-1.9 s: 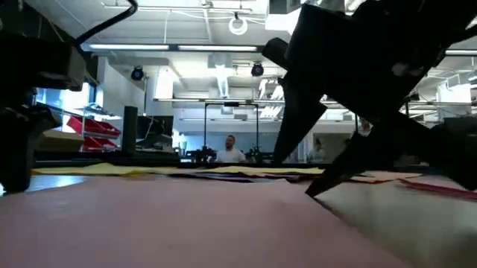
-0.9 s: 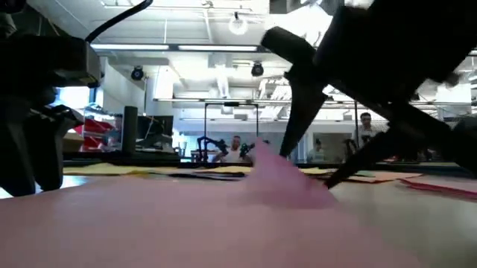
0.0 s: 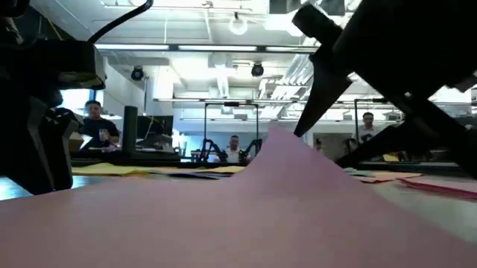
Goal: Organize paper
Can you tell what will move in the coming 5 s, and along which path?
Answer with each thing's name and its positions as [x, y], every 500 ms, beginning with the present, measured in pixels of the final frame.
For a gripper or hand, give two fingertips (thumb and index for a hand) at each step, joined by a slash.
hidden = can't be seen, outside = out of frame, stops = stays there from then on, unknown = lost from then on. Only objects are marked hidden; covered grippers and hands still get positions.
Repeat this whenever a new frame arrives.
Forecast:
pink paper sheet: [198, 213] [198, 215] [198, 217] [198, 217] [198, 217] [205, 213] [202, 214] [188, 217] [183, 121] [215, 85] [385, 73]
left gripper: [46, 196]/[63, 191] [54, 195]/[69, 191] [62, 194]/[75, 191] [69, 194]/[83, 190] [73, 195]/[89, 190] [79, 192]/[95, 187] [90, 188]/[105, 183] [135, 188]/[141, 185] outside outside [150, 94]/[160, 86]
right gripper: [295, 136]/[330, 166] [306, 142]/[330, 172] [317, 148]/[329, 178] [312, 144]/[328, 173] [312, 153]/[349, 186] [295, 150]/[339, 180] [294, 159]/[348, 187] [294, 163]/[352, 188] [312, 179]/[339, 204] [370, 125]/[382, 134] outside
human hand: outside outside outside outside outside outside outside [384, 171]/[371, 150] [361, 40]/[350, 33] outside outside

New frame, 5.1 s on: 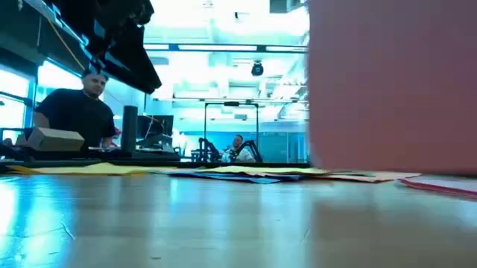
pink paper sheet: [425, 71] [466, 141] [458, 185] stops
left gripper: [150, 94]/[160, 86] [144, 91]/[153, 80] [143, 89]/[154, 77] [143, 89]/[154, 78] [144, 89]/[154, 78] [144, 89]/[154, 78] [142, 90]/[150, 78] [144, 74]/[150, 60] [151, 47]/[155, 27] [154, 45]/[158, 22] [155, 57]/[163, 36]
right gripper: outside outside outside outside outside outside outside outside outside [381, 129]/[404, 144] [385, 161]/[399, 169]

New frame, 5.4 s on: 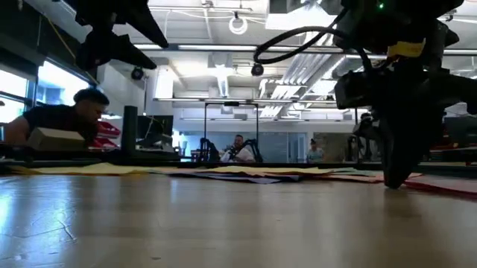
left gripper: [156, 68]/[167, 47] [172, 95]/[181, 80] [188, 122]/[195, 113] [203, 146]/[207, 141] [210, 159]/[215, 149] [216, 171]/[223, 157] [220, 176]/[227, 159] [219, 168]/[225, 151] [222, 161]/[226, 142] [221, 166]/[227, 149] [205, 177]/[214, 160]
right gripper: [388, 186]/[395, 188] [374, 159]/[380, 161] [359, 132]/[364, 134] [347, 109]/[351, 112] [343, 104]/[349, 108] [340, 100]/[347, 104] [338, 102]/[346, 108] [339, 114]/[348, 119] [337, 113]/[347, 120] [335, 111]/[346, 118] [334, 109]/[346, 117]

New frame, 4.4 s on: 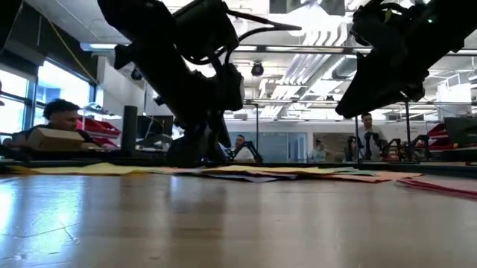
yellow paper sheet: [265, 170] [265, 170] [266, 170] [270, 167] [269, 147] [190, 119] [124, 144] [104, 161] [101, 165] [98, 167] [93, 168]
left gripper: [225, 163]/[230, 147] [204, 176]/[215, 160] [206, 177]/[210, 162] [209, 167]/[212, 163] [215, 118]/[218, 116] [159, 72]/[162, 71] [79, 112]/[82, 111] [43, 139]/[46, 138] [35, 149]/[38, 148] [34, 152]/[37, 151] [31, 153]/[34, 153]
right gripper: [335, 111]/[347, 118] [335, 109]/[346, 117] [334, 109]/[345, 116] [334, 110]/[345, 117] [335, 110]/[347, 118] [335, 113]/[346, 122] [324, 126]/[335, 134] [306, 126]/[316, 133] stops

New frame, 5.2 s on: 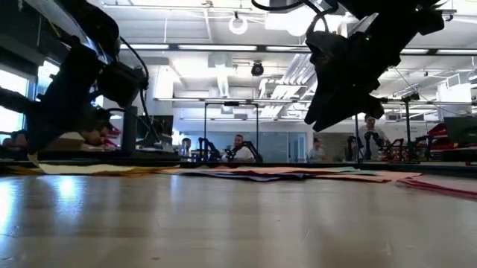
left gripper: [30, 155]/[33, 154] [30, 153]/[33, 152] [32, 155]/[35, 153] [37, 152]/[51, 150] [19, 131]/[41, 133] [116, 137]/[123, 135] [182, 155]/[191, 158] [177, 159]/[183, 163] [176, 159]/[185, 165] [176, 161]/[183, 166] [176, 164]/[181, 167]
right gripper: [306, 123]/[315, 131] [305, 123]/[315, 131] [304, 122]/[313, 130] [300, 121]/[312, 130] [298, 119]/[312, 131] [290, 118]/[304, 127] [282, 108]/[297, 120] stops

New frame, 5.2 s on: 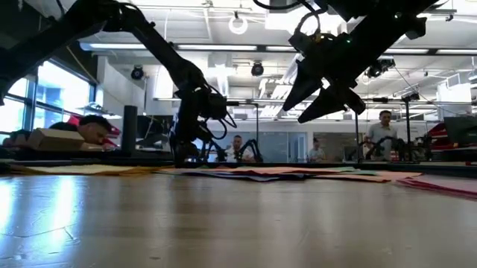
orange paper sheet: [277, 171] [277, 171] [277, 171] [277, 171] [277, 171] [277, 171] [282, 170] [289, 170] [302, 153] [206, 134] [104, 177]
left gripper: [176, 165]/[180, 167] [195, 135]/[200, 137] [213, 113]/[220, 112] [236, 143]/[247, 138] [247, 166]/[257, 156] [252, 177]/[263, 163] [262, 172]/[270, 157] [272, 175]/[277, 170] [286, 136]/[290, 132] [162, 55]/[165, 52] [4, 26]/[9, 24]
right gripper: [284, 109]/[299, 122] [298, 98]/[310, 110] [341, 64]/[347, 77] [344, 43]/[352, 58] [340, 30]/[347, 49] [340, 24]/[345, 45] [341, 24]/[345, 45] [340, 24]/[345, 45] [340, 23]/[345, 45] [345, 10]/[351, 30] [340, 22]/[345, 38]

